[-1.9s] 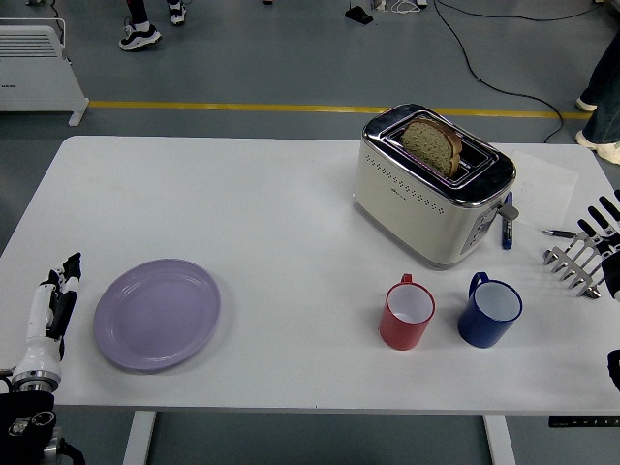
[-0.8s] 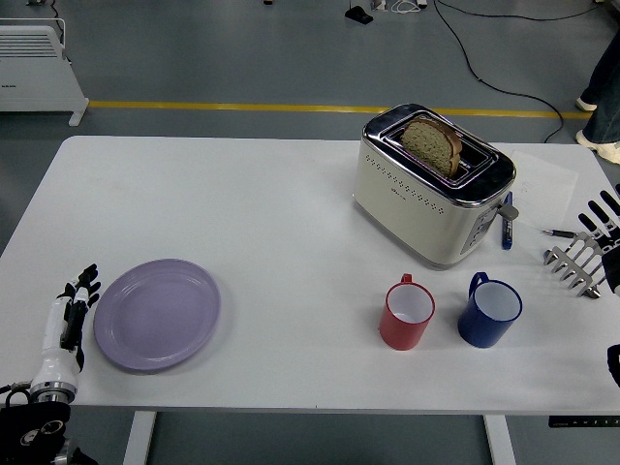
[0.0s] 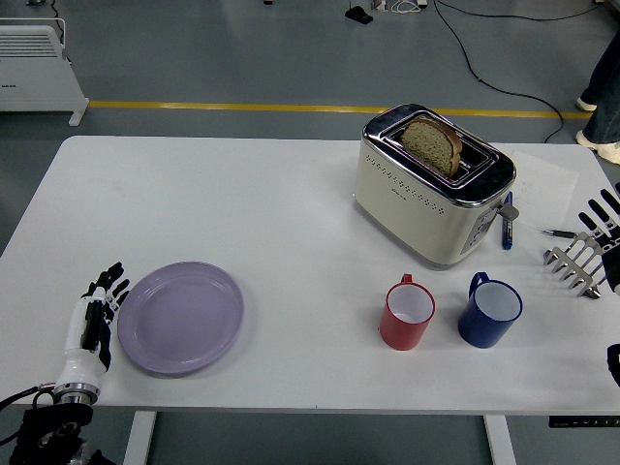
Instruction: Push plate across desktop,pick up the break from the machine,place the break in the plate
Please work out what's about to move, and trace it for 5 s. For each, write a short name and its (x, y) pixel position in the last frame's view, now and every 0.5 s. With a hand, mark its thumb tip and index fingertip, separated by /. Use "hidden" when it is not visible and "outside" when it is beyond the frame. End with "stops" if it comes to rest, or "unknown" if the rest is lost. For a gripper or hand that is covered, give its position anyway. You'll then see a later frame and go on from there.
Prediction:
purple plate: (180, 318) (203, 325) (223, 331) (240, 336) (249, 340) (265, 349) (270, 352) stops
left robot hand: (93, 284)/(119, 263) (124, 282)/(143, 273) (141, 284)/(163, 276) (157, 277)/(180, 269) (169, 277)/(193, 271) (192, 275)/(218, 270) (167, 266)/(193, 259) (67, 246)/(92, 233) (34, 236)/(60, 222) (23, 231)/(49, 216) (22, 232)/(49, 217)
right robot hand: (618, 191)/(618, 177) (618, 196)/(618, 182) (618, 198)/(618, 185) (618, 196)/(618, 182) (618, 194)/(618, 180) (618, 193)/(618, 179) (612, 177)/(608, 163) (557, 118)/(548, 95) (448, 122)/(447, 70) (394, 134)/(396, 73) (399, 144)/(405, 89)

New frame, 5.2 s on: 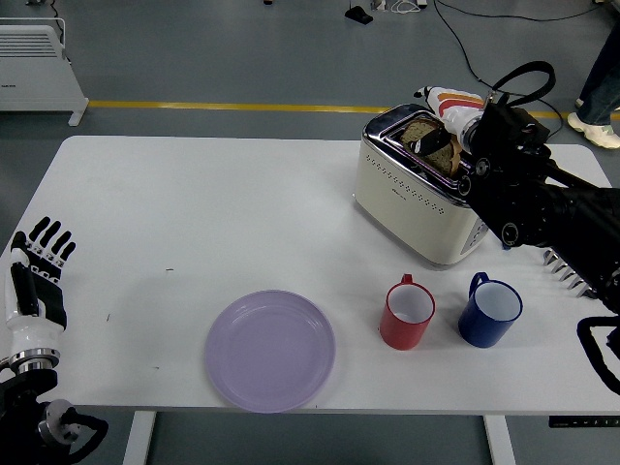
slice of bread: (430, 158) (430, 158) (430, 158) (423, 149) (414, 94) (371, 111) (296, 252) (261, 340) (260, 337) (271, 344) (279, 343)
left robot hand: (20, 232)/(48, 218) (18, 235)/(45, 222) (15, 238)/(42, 224) (17, 241)/(44, 226) (13, 239)/(41, 225) (8, 237)/(36, 223) (3, 238)/(30, 224) (6, 241)/(34, 227) stops
right robot hand: (408, 146)/(415, 94) (412, 150)/(420, 107) (418, 149)/(425, 114) (412, 134)/(416, 104) (400, 75)/(403, 45) (355, 87)/(358, 59) (280, 226)/(282, 197) (247, 311)/(251, 282) (251, 311)/(255, 285) (260, 318)/(262, 294) (269, 317)/(268, 291)

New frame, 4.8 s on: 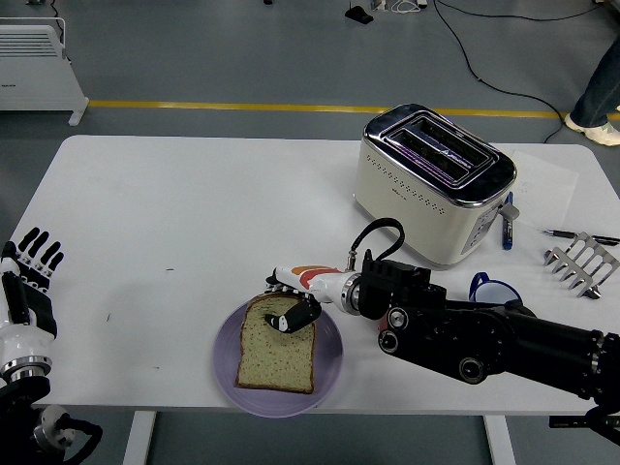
left robot hand: (10, 241)/(38, 228) (8, 240)/(36, 227) (6, 239)/(34, 224) (1, 239)/(28, 224) (0, 245)/(9, 230) (0, 251)/(1, 235) (0, 250)/(0, 234) (0, 249)/(0, 233) (0, 244)/(11, 230) (0, 250)/(15, 236) (0, 246)/(17, 232)
right robot hand: (264, 318)/(265, 294) (275, 316)/(272, 288) (252, 275)/(244, 234) (240, 170)/(227, 124) (462, 83)/(431, 38) (578, 146)/(553, 111) (615, 184)/(595, 165) (618, 194)/(616, 178) (618, 198)/(618, 183) (618, 205)/(618, 192) (618, 203)/(618, 190)

